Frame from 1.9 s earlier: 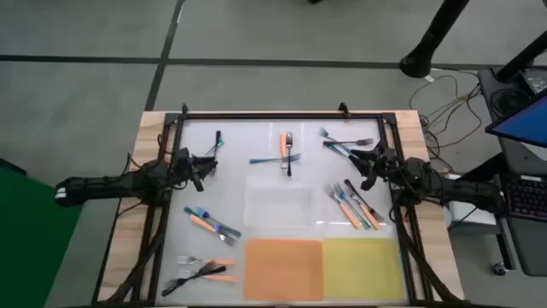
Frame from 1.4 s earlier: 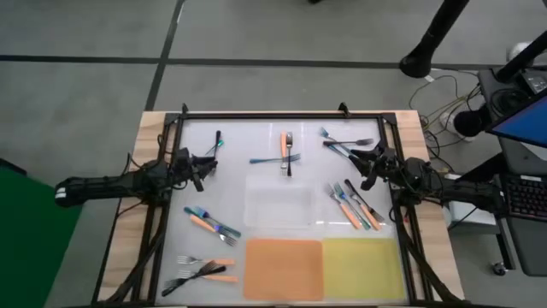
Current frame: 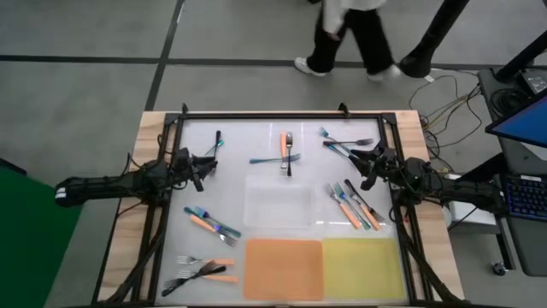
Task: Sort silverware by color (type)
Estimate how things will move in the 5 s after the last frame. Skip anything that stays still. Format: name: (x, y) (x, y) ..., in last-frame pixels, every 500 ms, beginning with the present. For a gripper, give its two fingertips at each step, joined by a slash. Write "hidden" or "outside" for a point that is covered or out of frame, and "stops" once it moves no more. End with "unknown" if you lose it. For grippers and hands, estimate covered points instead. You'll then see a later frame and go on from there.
robot's right gripper: (347, 157)/(349, 152) (347, 157)/(349, 152) (349, 154)/(350, 150) (352, 147)/(353, 146) (351, 149)/(352, 147) (354, 150)/(358, 147) (348, 149)/(353, 147) (353, 149)/(359, 148) (353, 156)/(358, 154) stops

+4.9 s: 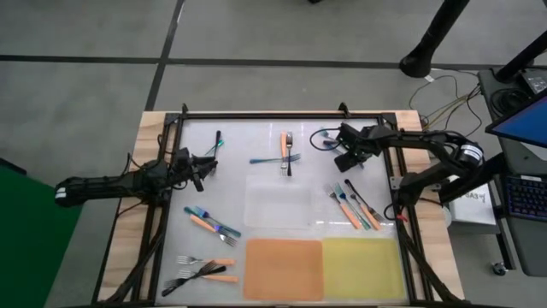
iridescent fork: (345, 155) (347, 152) (346, 147) (346, 151) (348, 194) (350, 237) (353, 255) (355, 273) (356, 281) stops
iridescent fork: (338, 142) (338, 142) (344, 136) (349, 131) stops
black fork: (349, 142) (349, 142) (355, 137) (360, 133) stops
robot's right gripper: (351, 158)/(355, 156) (354, 155)/(357, 154) (357, 156)/(357, 156) (345, 155)/(345, 155) (342, 186)/(342, 186) (366, 247)/(366, 247) (372, 266)/(372, 266) (366, 276)/(366, 274) (361, 258)/(363, 253) (351, 208)/(354, 203) (341, 206)/(344, 202)

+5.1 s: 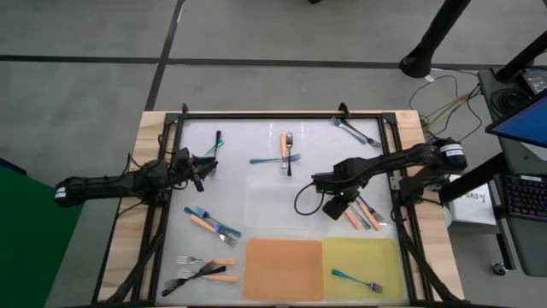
wooden-handled fork: (344, 206) (344, 206) (344, 206) (338, 203) (307, 188) (292, 184) (287, 192) (283, 202) (279, 210) stops
robot's right gripper: (341, 207)/(344, 203) (342, 211)/(344, 207) (341, 210)/(342, 209) (335, 207)/(336, 205) (304, 188)/(305, 186) (288, 186)/(289, 185) (290, 194)/(293, 190) (326, 192)/(328, 188) (343, 201)/(345, 198) (353, 202)/(356, 200) (357, 204)/(360, 202)

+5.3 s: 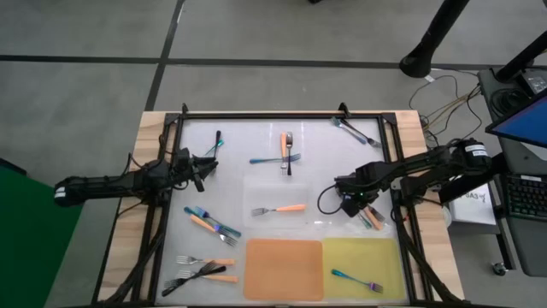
wooden-handled fork: (365, 209) (365, 209) (365, 209) (351, 202) (327, 190) (295, 180) (284, 187) (285, 200) (286, 208) stops
robot's right gripper: (360, 205)/(362, 202) (358, 206)/(360, 204) (357, 206)/(358, 205) (349, 202)/(350, 201) (320, 180)/(321, 179) (285, 173)/(285, 173) (282, 185)/(282, 184) (283, 188)/(284, 185) (307, 190)/(309, 186) (335, 182)/(338, 178) (358, 194)/(361, 192)

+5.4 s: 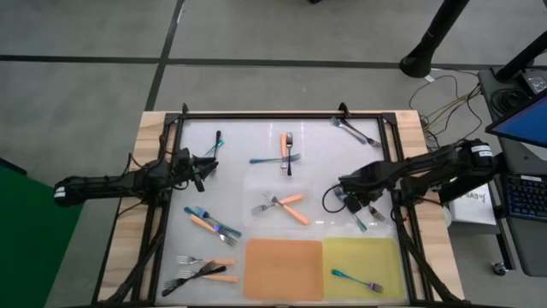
black fork: (365, 201) (362, 202) (361, 202) (356, 198) (328, 188) (304, 201) (294, 225) (284, 249) (281, 255) stops
robot's right gripper: (363, 201)/(366, 199) (361, 202)/(364, 201) (362, 203)/(363, 202) (355, 197)/(355, 197) (325, 183)/(325, 183) (302, 211)/(302, 211) (291, 249)/(291, 249) (289, 253)/(289, 250) (301, 233)/(302, 230) (332, 205)/(334, 202) (347, 207)/(349, 205)

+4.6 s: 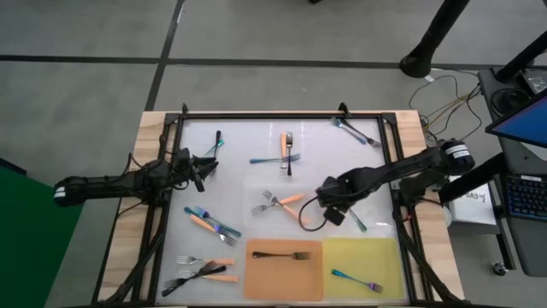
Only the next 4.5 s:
iridescent fork: (349, 207) (349, 207) (347, 208) (347, 208) (347, 205) (344, 202) (342, 211) (348, 238) (360, 259) (368, 261)
robot's right gripper: (339, 204)/(341, 201) (347, 207)/(350, 205) (344, 209)/(346, 207) (344, 207)/(345, 206) (343, 203)/(343, 203) (341, 201)/(341, 201) (340, 208)/(340, 208) (348, 247)/(348, 246) (363, 265)/(363, 265) (369, 263)/(369, 263)

